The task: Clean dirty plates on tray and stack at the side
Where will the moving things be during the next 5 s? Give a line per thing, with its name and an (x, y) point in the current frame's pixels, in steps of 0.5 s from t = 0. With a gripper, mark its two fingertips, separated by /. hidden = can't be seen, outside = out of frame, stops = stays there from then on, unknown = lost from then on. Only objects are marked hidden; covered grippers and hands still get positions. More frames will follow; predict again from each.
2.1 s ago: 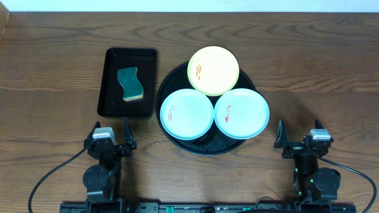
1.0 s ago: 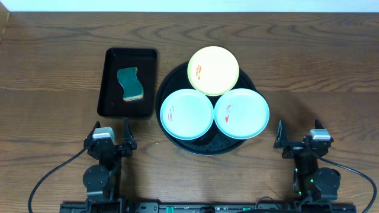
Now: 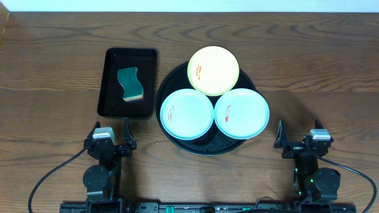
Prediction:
robot's left gripper: (99, 121)/(125, 120) (99, 121)/(125, 120) (99, 121)/(125, 120) (99, 121)/(125, 120) (122, 119)/(150, 135) (121, 92)/(146, 101) (123, 75)/(144, 71) (111, 75)/(132, 67) (112, 77)/(131, 65) (116, 74)/(136, 63) (116, 80)/(135, 72)

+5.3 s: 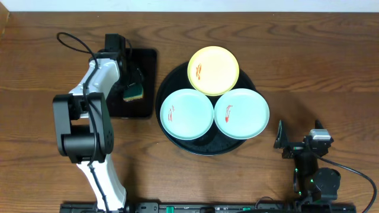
green and yellow sponge: (130, 84) (129, 84) (123, 70) (121, 65) (129, 75) (128, 71) (127, 68) (126, 65) stops
robot's left gripper: (117, 84)/(136, 76) (124, 83)/(130, 81) (120, 65)/(123, 64) (114, 51)/(117, 50) (125, 68)/(128, 67) (123, 58)/(124, 55) (128, 63)/(128, 60) stops

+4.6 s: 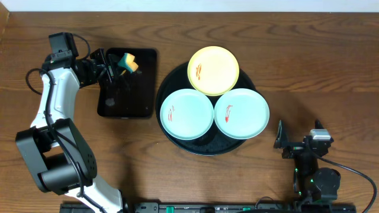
green and yellow sponge: (124, 64) (124, 64) (124, 64) (124, 67) (130, 66) (129, 64) (121, 58) (131, 83) (150, 94) (169, 106) (185, 115)
robot's left gripper: (127, 63)/(126, 60) (127, 63)/(126, 60) (127, 63)/(126, 60) (117, 69)/(117, 65) (127, 58)/(129, 55) (122, 56)/(125, 55) (106, 30)/(110, 29) (120, 59)/(123, 58) (153, 74)/(157, 73) (183, 105)/(185, 105) (179, 110)/(192, 106)

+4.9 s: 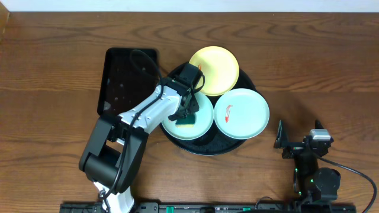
robot's right gripper: (282, 121)/(315, 121) (282, 121)/(315, 121) (282, 120)/(315, 119) (282, 121)/(317, 110) (274, 101)/(310, 87) (245, 81)/(258, 70) (241, 82)/(269, 79) (238, 83)/(264, 80) (229, 92)/(243, 90) (208, 94)/(219, 91) (208, 102)/(217, 100)

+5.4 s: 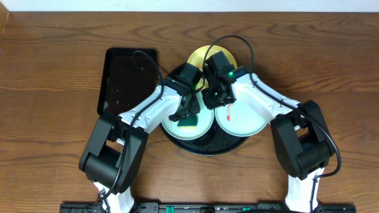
green and yellow sponge: (187, 117) (187, 117) (187, 117) (187, 117) (187, 117) (187, 117) (187, 116) (186, 116) (185, 117) (175, 119) (171, 120)
robot's left gripper: (181, 111)/(192, 108) (181, 111)/(192, 108) (181, 111)/(192, 108) (180, 111)/(193, 107) (179, 111)/(194, 107) (179, 112)/(194, 107) (182, 111)/(191, 108) (188, 107)/(190, 106) (182, 110)/(185, 109) (166, 117)/(169, 116) (168, 105)/(171, 103)

